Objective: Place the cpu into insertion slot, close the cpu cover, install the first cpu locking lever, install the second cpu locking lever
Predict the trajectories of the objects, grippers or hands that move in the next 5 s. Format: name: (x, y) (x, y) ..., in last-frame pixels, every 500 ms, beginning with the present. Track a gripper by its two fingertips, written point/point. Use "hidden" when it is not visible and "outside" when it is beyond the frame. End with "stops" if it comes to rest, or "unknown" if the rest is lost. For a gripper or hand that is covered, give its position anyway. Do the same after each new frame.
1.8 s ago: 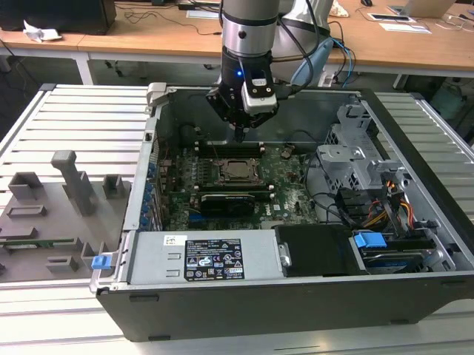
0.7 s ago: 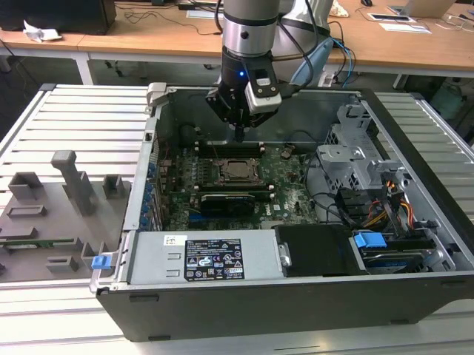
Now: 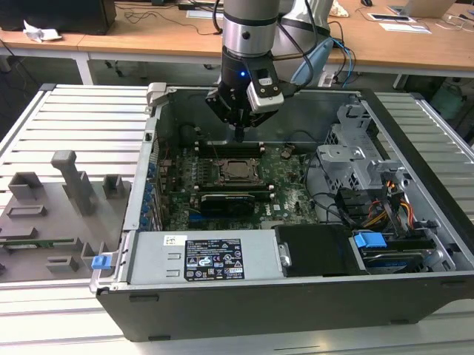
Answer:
gripper: (239, 141)/(239, 141) (239, 141)/(238, 141) (239, 141)/(238, 141) (239, 141)/(238, 141) (238, 141)/(238, 141) (238, 141)/(237, 141) (238, 141)/(237, 141) (233, 141)/(233, 141) (227, 142)/(227, 142) (222, 142)/(221, 142) (219, 143)/(219, 143)

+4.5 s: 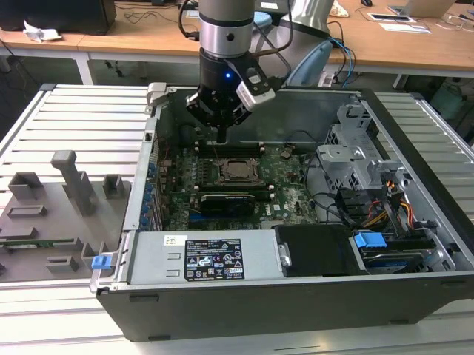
gripper: (222, 142)/(221, 142) (219, 143)/(219, 143) (218, 143)/(218, 143) (217, 144)/(217, 144) (217, 145)/(217, 145) (216, 147)/(216, 147) (211, 147)/(211, 147) (209, 147)/(209, 147) (207, 147)/(207, 147) stops

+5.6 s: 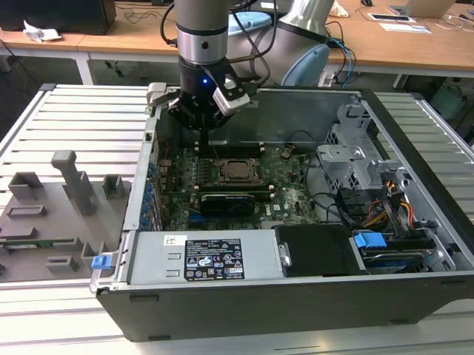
metal cpu locking lever: (214, 147) (214, 147) (214, 147) (214, 147) (215, 147) (216, 146) (218, 146) (219, 146) (228, 150) (234, 153) (234, 153)
gripper: (204, 145)/(204, 145) (204, 143)/(204, 143) (204, 143)/(204, 143) (204, 143)/(204, 143) (208, 143)/(208, 143) (210, 143)/(210, 143) (212, 143)/(212, 143) (215, 143)/(215, 143) (218, 143)/(218, 143) (226, 144)/(225, 144) (233, 146)/(233, 146)

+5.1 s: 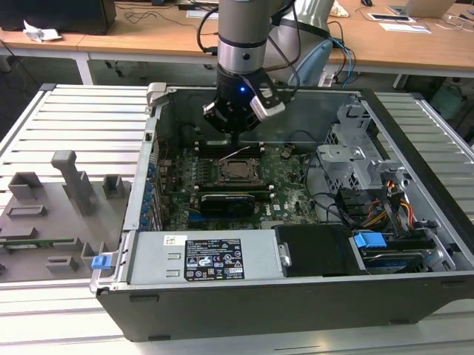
gripper: (233, 146)/(233, 146) (233, 147)/(233, 147) (233, 148)/(233, 148) (233, 149)/(233, 149) (233, 149)/(233, 149) (235, 150)/(235, 150) (236, 150)/(236, 150) (237, 150)/(236, 150) (237, 150)/(237, 150) (240, 151)/(240, 151) (243, 152)/(242, 152)

